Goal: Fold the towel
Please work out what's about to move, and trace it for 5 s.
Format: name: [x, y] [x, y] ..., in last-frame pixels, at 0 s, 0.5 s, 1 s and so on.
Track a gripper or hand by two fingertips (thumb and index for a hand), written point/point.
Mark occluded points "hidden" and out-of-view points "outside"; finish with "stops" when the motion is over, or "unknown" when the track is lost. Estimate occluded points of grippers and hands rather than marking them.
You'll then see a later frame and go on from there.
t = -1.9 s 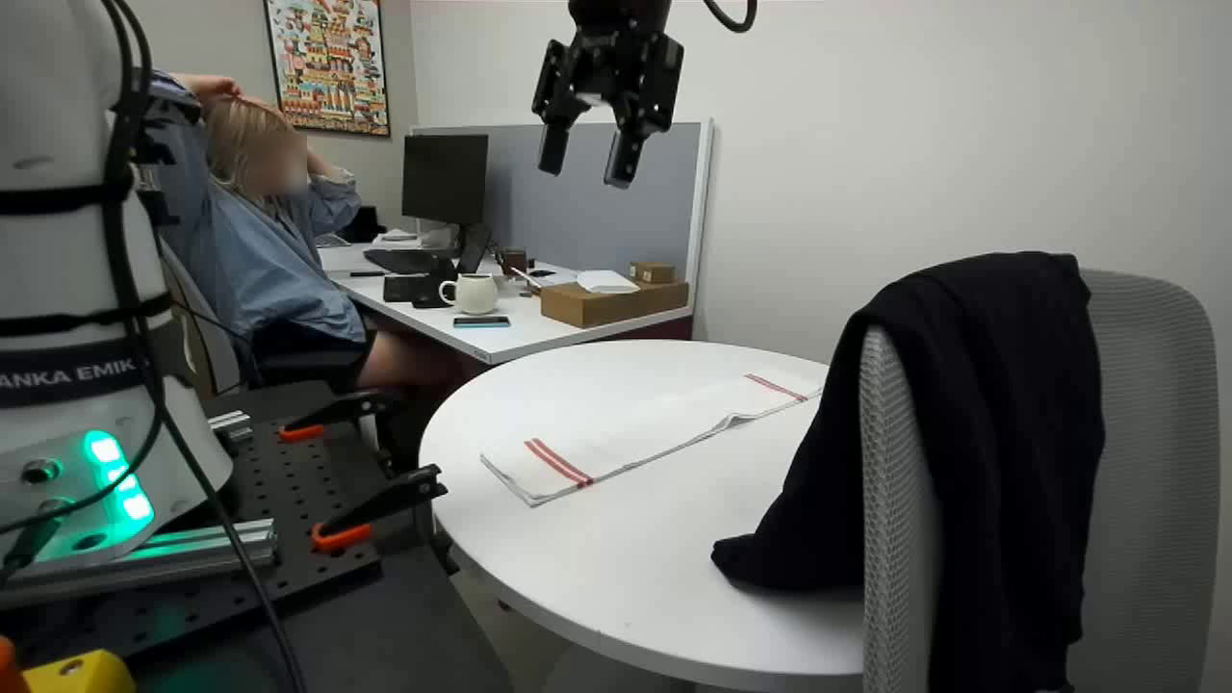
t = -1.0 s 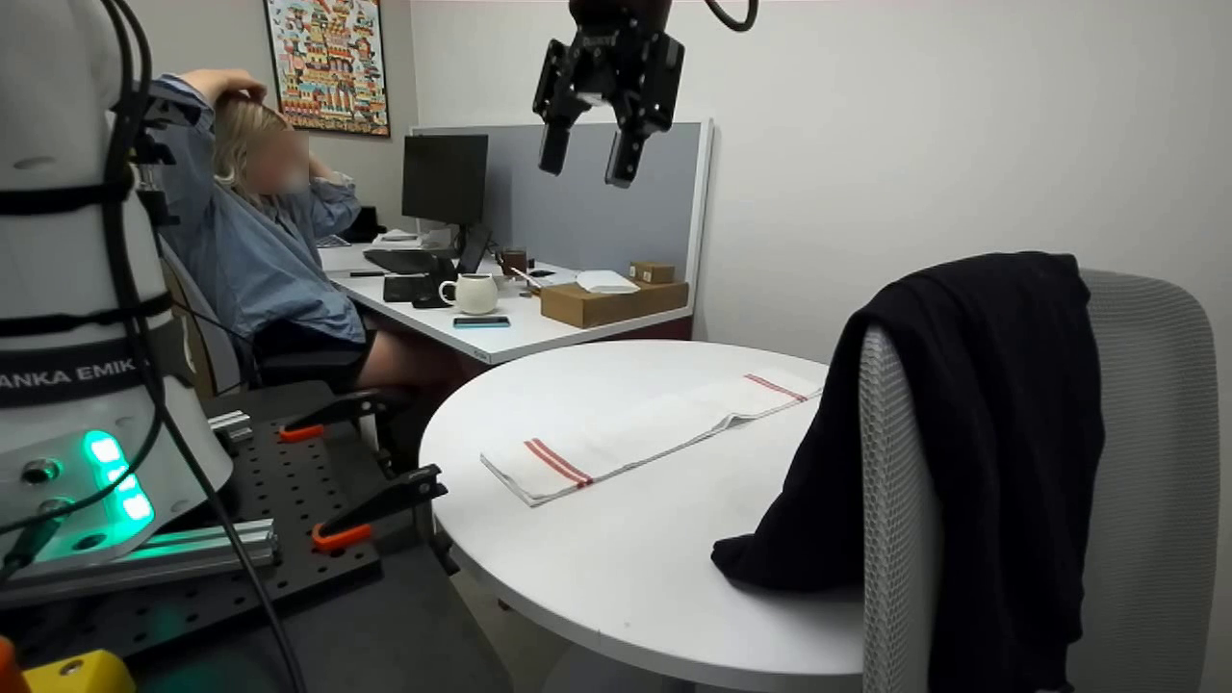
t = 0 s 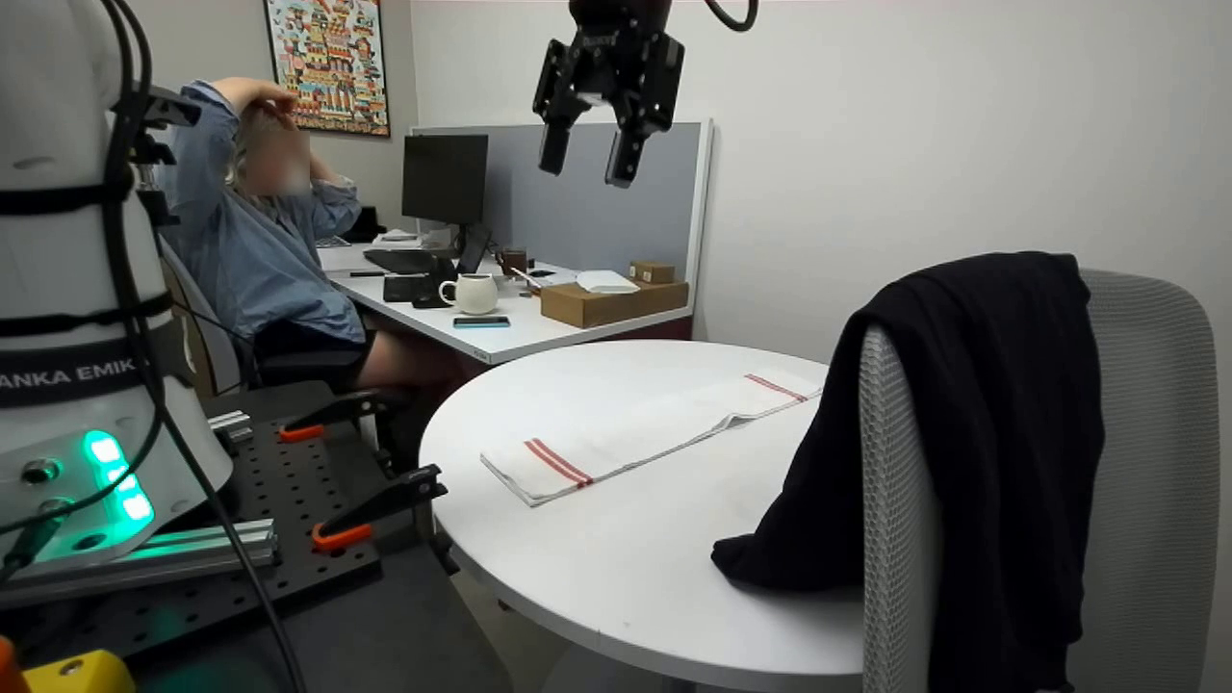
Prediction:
hand on the left: [293, 125]/[279, 112] [327, 184]/[322, 175] [329, 179]/[335, 166] [329, 189]/[329, 177] stops
hand on the right: [275, 108]/[293, 110] [353, 178]/[365, 172] [427, 302]/[445, 295] [427, 304]/[445, 296] [427, 304]/[445, 296] [427, 305]/[445, 297] [426, 306]/[443, 298] [421, 305]/[438, 298] stops
gripper: [618, 187]/[554, 176] [586, 205]/[547, 183] [554, 258]/[554, 229] [559, 308]/[585, 279] [566, 361]/[606, 333] [544, 416]/[587, 391] [536, 458]/[578, 432] [514, 489]/[556, 462] [516, 498]/[552, 472] [534, 493]/[546, 484] [544, 464]/[544, 464]

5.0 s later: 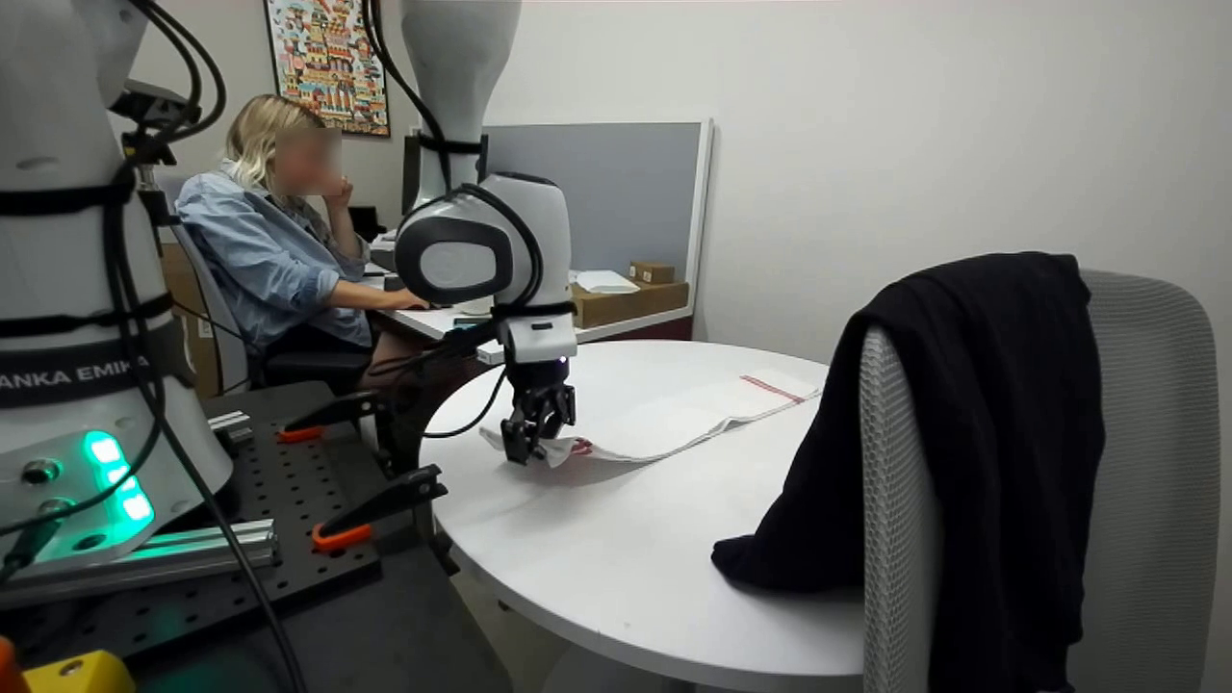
white towel with red stripes: [656, 420] [671, 402] [670, 385] [668, 369] [677, 348] [687, 313] [695, 273] [699, 263] [732, 231] [733, 227] [738, 264]
hand on the left: [327, 191]/[329, 177] [334, 185]/[338, 172] [328, 192]/[324, 181] [321, 199]/[309, 192] [320, 192]/[316, 181] [320, 190]/[316, 178] stops
gripper: [544, 464]/[544, 464] [588, 384]/[588, 384] [591, 316]/[591, 316] [597, 293]/[597, 293] [631, 260]/[631, 260] [660, 208]/[660, 208] [687, 132]/[687, 132] [710, 119]/[710, 119] [747, 75]/[747, 75] [748, 55]/[748, 55] [771, 121]/[771, 121]

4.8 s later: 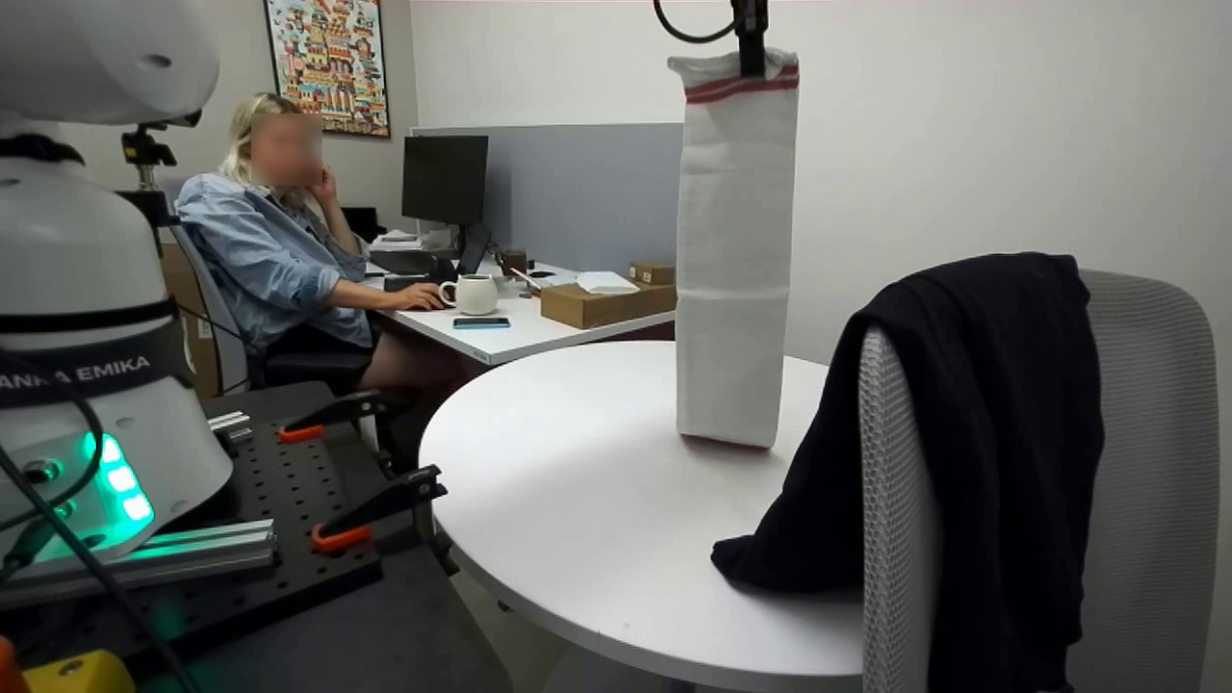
white towel with red stripes: [735, 248] [743, 286] [741, 302] [737, 314] [739, 350] [738, 360] [733, 361] [730, 373] [733, 380] [736, 388] [739, 396]
gripper: [758, 90]/[758, 90] [780, 157]/[780, 157] [764, 168]/[764, 168] [750, 173]/[750, 173] [743, 246]/[743, 246] [741, 254]/[741, 254] [738, 251]/[738, 251] [711, 285]/[711, 285] [729, 298]/[729, 298] [759, 320]/[759, 320] [756, 351]/[756, 351]

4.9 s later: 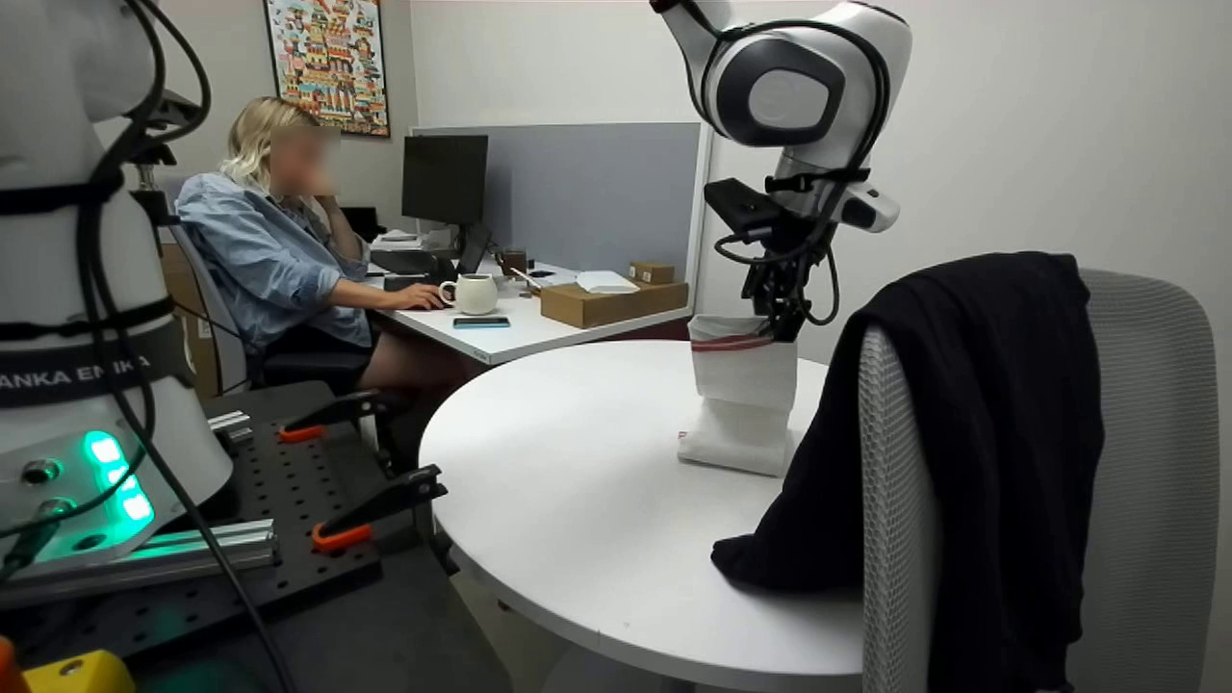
white towel with red stripes: [739, 395] [736, 403] [733, 412] [723, 420] [725, 425] [734, 422] stops
gripper: [757, 347]/[757, 347] [745, 386]/[745, 386] [746, 391]/[746, 391] [715, 402]/[715, 402] [730, 409]/[730, 409] [750, 400]/[750, 400] [744, 408]/[744, 407] [750, 409]/[750, 406] [751, 414]/[754, 396] [770, 390]/[768, 361] [731, 373]/[716, 343]

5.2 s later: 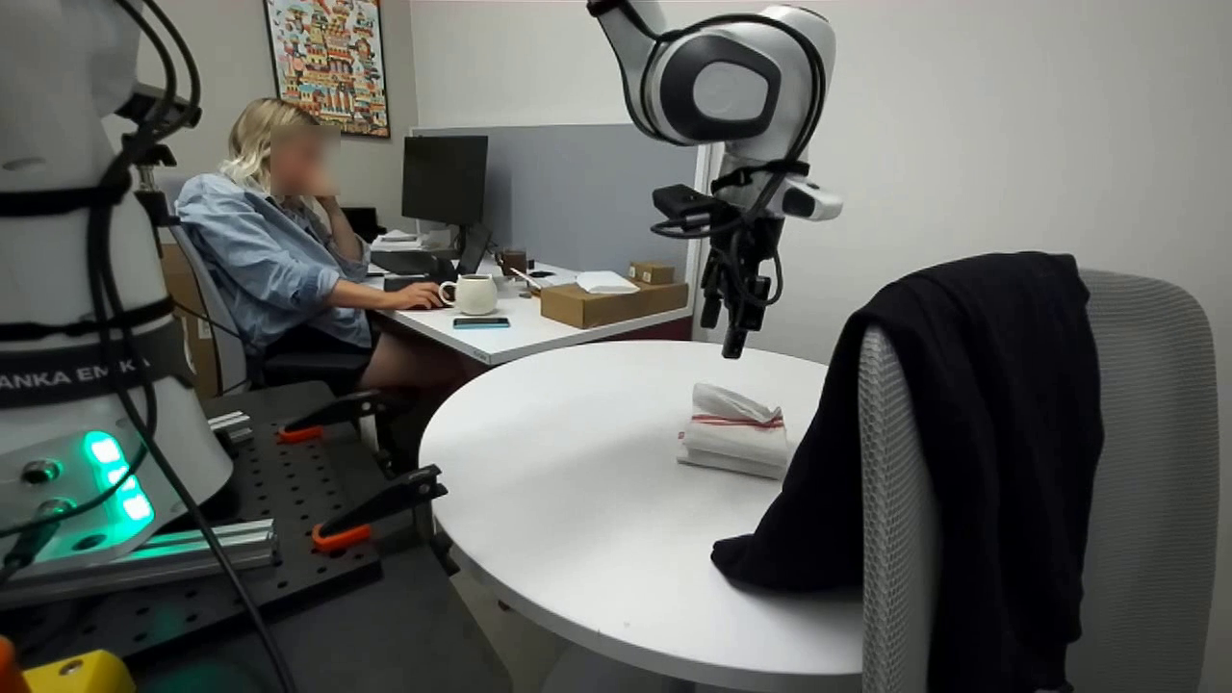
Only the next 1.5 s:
gripper: [730, 360]/[709, 332] [658, 334]/[632, 312] stops

